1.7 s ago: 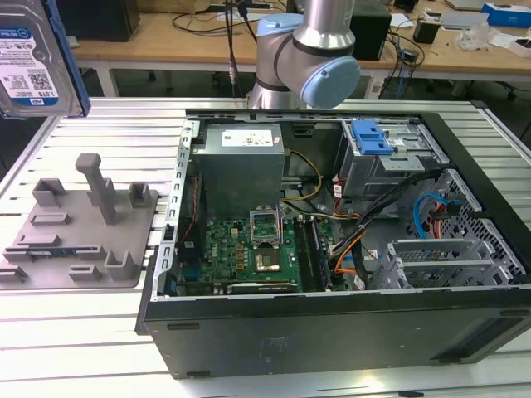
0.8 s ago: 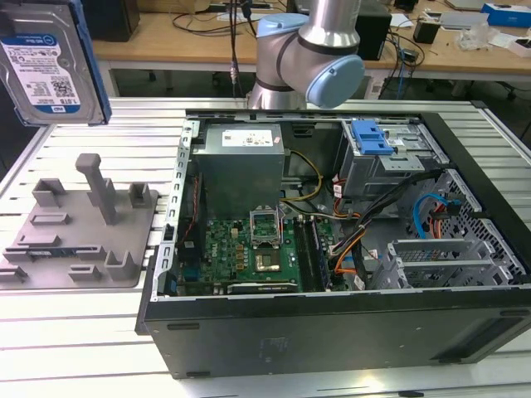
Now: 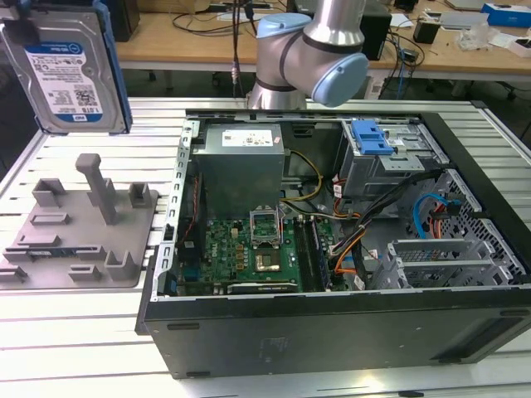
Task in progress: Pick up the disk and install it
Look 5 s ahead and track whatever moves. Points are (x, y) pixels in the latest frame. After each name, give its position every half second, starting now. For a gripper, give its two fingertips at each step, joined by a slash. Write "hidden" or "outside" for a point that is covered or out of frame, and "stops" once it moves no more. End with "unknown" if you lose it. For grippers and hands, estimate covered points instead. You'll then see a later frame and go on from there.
hard disk in blue caddy: (68, 69) (89, 74) (111, 79) (132, 85) (153, 90) (183, 96) (214, 102) (245, 107) (282, 114) (321, 120) (348, 124)
gripper: (40, 34)/(31, 44) (59, 38)/(51, 49) (73, 41)/(66, 52) (102, 46)/(96, 57) (130, 51)/(126, 63) (160, 56)/(157, 68) (192, 61)/(191, 74) (226, 67)/(227, 80) (259, 72)/(263, 86) (298, 78)/(304, 93) (328, 82)/(335, 97)

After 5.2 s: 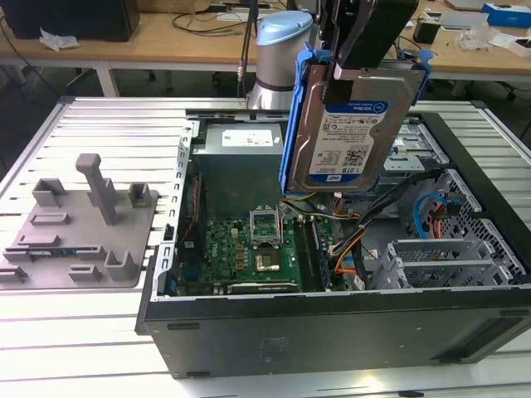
hard disk in blue caddy: (351, 124) (351, 124) (351, 124) (351, 124) (351, 124) (352, 124) (353, 125) (356, 127) (360, 130) (364, 134) (370, 136)
gripper: (328, 82)/(335, 97) (328, 82)/(335, 97) (328, 82)/(336, 97) (328, 82)/(336, 97) (328, 82)/(336, 97) (328, 82)/(336, 97) (330, 82)/(338, 97) (332, 84)/(340, 100) (334, 89)/(342, 105) (338, 92)/(345, 109) (345, 93)/(353, 111)

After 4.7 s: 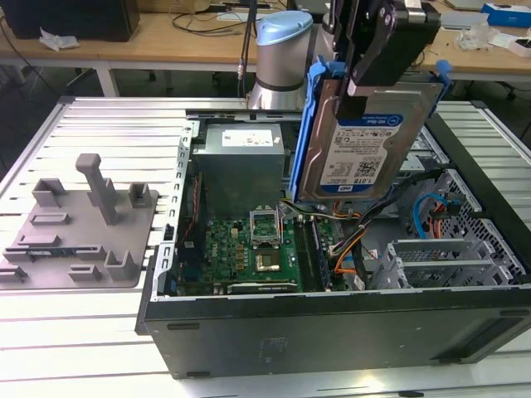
hard disk in blue caddy: (365, 135) (373, 137) (380, 138) (390, 141) (402, 147) (415, 152) (431, 156) (442, 159) (457, 161) (480, 163) (509, 165)
gripper: (340, 93)/(348, 110) (349, 94)/(357, 112) (357, 96)/(365, 113) (366, 98)/(375, 116) (375, 102)/(385, 120) (391, 110)/(402, 129) (406, 113)/(418, 132) (421, 115)/(434, 135) (436, 117)/(450, 138) (461, 119)/(477, 140) (493, 121)/(510, 141)

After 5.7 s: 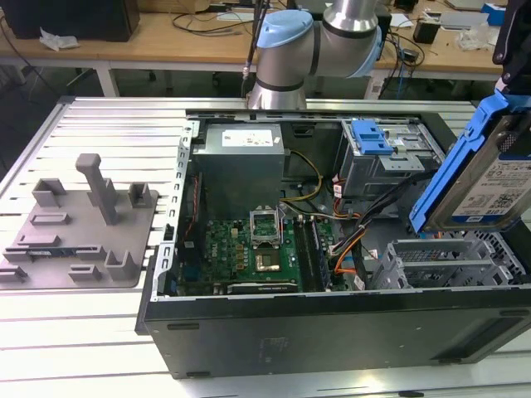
gripper: (495, 121)/(513, 141) (495, 121)/(513, 142) (493, 121)/(511, 142) (492, 122)/(508, 142) (492, 122)/(507, 143) (489, 123)/(506, 143) (487, 121)/(503, 142) (486, 121)/(503, 142) (485, 122)/(503, 142) (484, 124)/(502, 144) (483, 126)/(500, 146)

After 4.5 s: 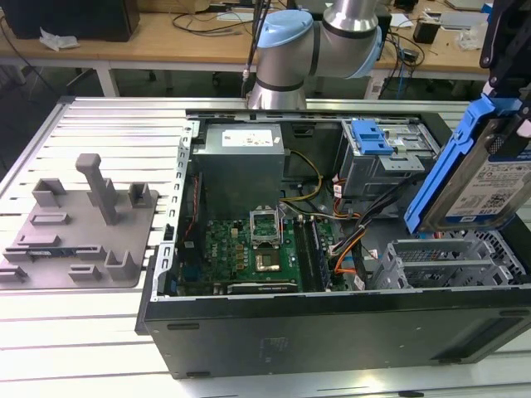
hard disk in blue caddy: (506, 166) (504, 168) (503, 170) (503, 172) (501, 174) (500, 177) (499, 180) (497, 183) (495, 187) (492, 191) (490, 194)
gripper: (484, 124)/(502, 144) (483, 126)/(500, 146) (482, 128)/(499, 148) (481, 129)/(498, 149) (480, 132)/(496, 152) (479, 135)/(494, 155) (477, 138)/(493, 159) (476, 142)/(491, 162) (474, 147)/(489, 167) (473, 150)/(488, 171) (472, 155)/(486, 176)

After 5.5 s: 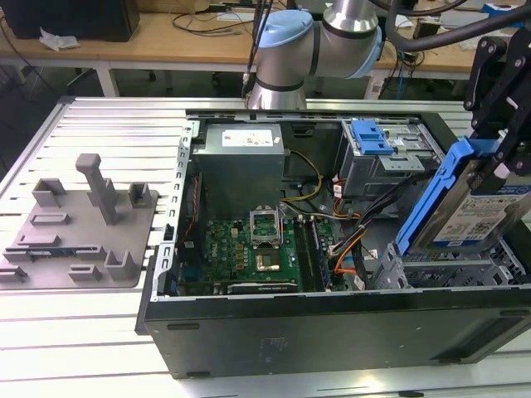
hard disk in blue caddy: (488, 198) (486, 201) (484, 205) (482, 208) (480, 211) (477, 216) (474, 220) (449, 245) (425, 269) stops
gripper: (469, 159)/(483, 180) (467, 163)/(482, 183) (466, 166)/(480, 186) (463, 170)/(477, 191) (460, 175)/(473, 196) (457, 180)/(470, 201) (454, 185)/(466, 206) (450, 191)/(462, 211) (442, 196)/(459, 227) stops

